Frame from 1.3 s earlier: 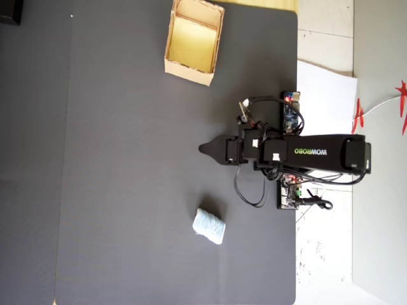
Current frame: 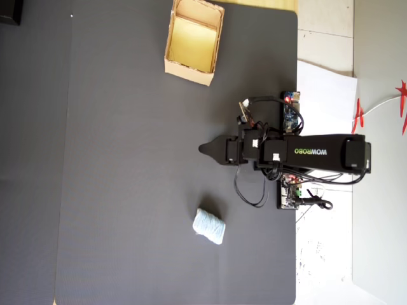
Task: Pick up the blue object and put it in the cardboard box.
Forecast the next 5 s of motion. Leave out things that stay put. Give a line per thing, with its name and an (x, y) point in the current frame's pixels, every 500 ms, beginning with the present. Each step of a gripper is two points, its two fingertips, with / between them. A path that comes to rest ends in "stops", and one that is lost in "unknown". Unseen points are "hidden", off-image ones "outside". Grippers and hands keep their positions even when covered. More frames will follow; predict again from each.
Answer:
light blue spool of string: (209, 226) (209, 226) (209, 226) (209, 226) (209, 226) (209, 226) (209, 226) (209, 226) (204, 221) (198, 214) (191, 166)
black robot gripper: (199, 149)/(202, 149) (199, 149)/(202, 149) (199, 149)/(202, 149) (199, 149)/(202, 149) (200, 168)/(202, 168) (213, 209)/(214, 205) (213, 230)/(213, 219) (206, 238)/(213, 223) (200, 231)/(206, 219) (193, 221)/(198, 214) (187, 168)/(192, 166)

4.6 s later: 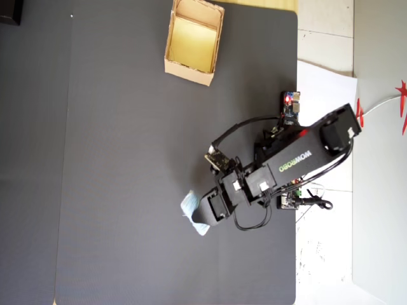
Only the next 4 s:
light blue spool of string: (196, 213) (190, 154) (190, 97) (191, 36) (195, 39) stops
black robot gripper: (192, 219)/(196, 213) (186, 155)/(190, 155) (187, 94)/(191, 100) (189, 24)/(193, 42) (194, 14)/(196, 40) (191, 38)/(195, 64) (184, 99)/(191, 113) (191, 125)/(196, 133) (198, 152)/(201, 153)

